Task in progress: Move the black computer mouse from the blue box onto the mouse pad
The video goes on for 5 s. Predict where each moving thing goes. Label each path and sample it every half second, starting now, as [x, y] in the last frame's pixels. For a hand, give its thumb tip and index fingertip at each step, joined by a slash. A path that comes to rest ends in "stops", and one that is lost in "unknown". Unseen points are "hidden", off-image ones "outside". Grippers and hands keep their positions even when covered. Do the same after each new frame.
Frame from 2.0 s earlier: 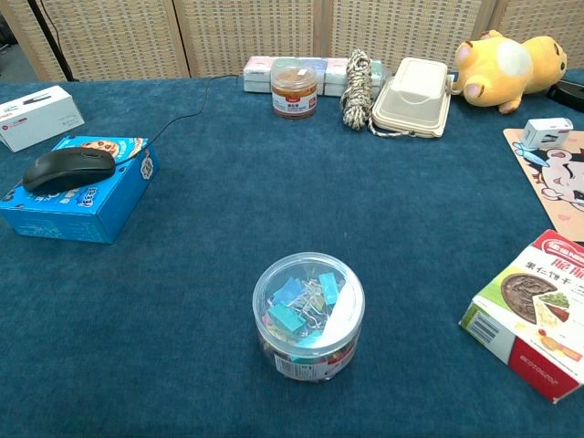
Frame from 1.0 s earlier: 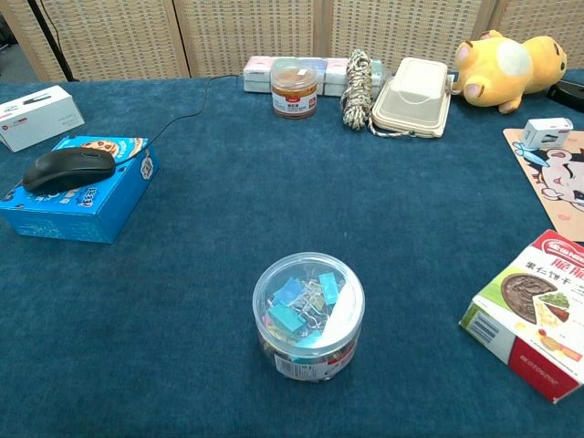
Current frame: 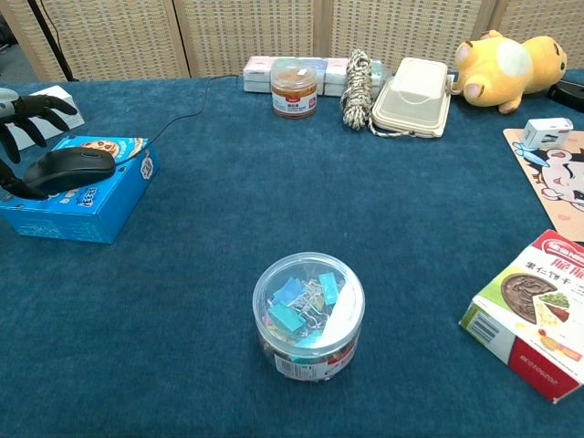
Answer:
black computer mouse: [69, 170] [69, 170] [68, 170] [96, 143] [158, 120] [247, 123] [319, 146] [363, 175] [362, 194] stops
left robot hand: [47, 196]/[76, 112] [62, 189]/[89, 127] [61, 187]/[81, 146] [88, 160]/[108, 118] [149, 138]/[169, 95] [242, 140]/[261, 99] [318, 162]/[332, 123] [363, 190]/[373, 149] [358, 194]/[376, 97] [245, 106]/[230, 7] [34, 87]/[0, 5]

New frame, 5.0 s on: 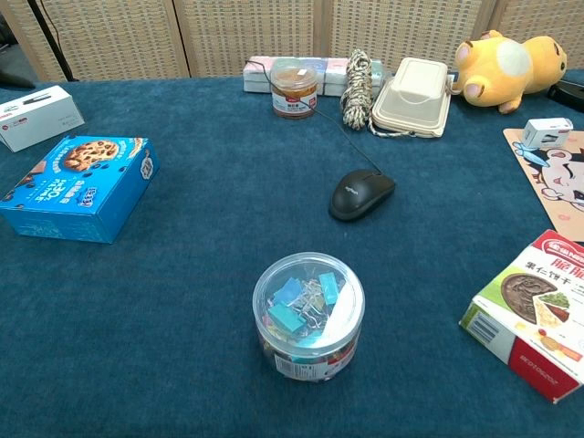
black computer mouse: [362, 194] [362, 194] [362, 194] [362, 194] [362, 194] [373, 192] [424, 181] [421, 178] [420, 178] [420, 178] [417, 173]
right robot hand: outside outside [416, 135]/[407, 35] [340, 165]/[329, 77] [309, 184]/[297, 99] [339, 198]/[329, 113] [433, 193]/[430, 100] [423, 190]/[431, 109] [410, 191]/[424, 116] [401, 198]/[413, 134] [395, 185]/[406, 150]

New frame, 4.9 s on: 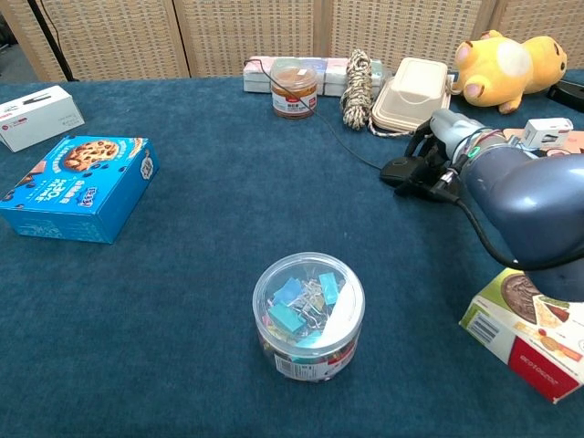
black computer mouse: [419, 178] [410, 153] [471, 99] [580, 106] hidden [582, 164] [582, 170] stops
right robot hand: [397, 191]/[407, 155] [387, 164]/[400, 128] [444, 106]/[465, 71] [557, 110]/[582, 73] outside [570, 153]/[582, 128] [572, 164]/[581, 138] [571, 167]/[576, 140] [568, 174]/[571, 143] [548, 145]/[578, 90] [534, 121]/[582, 50]

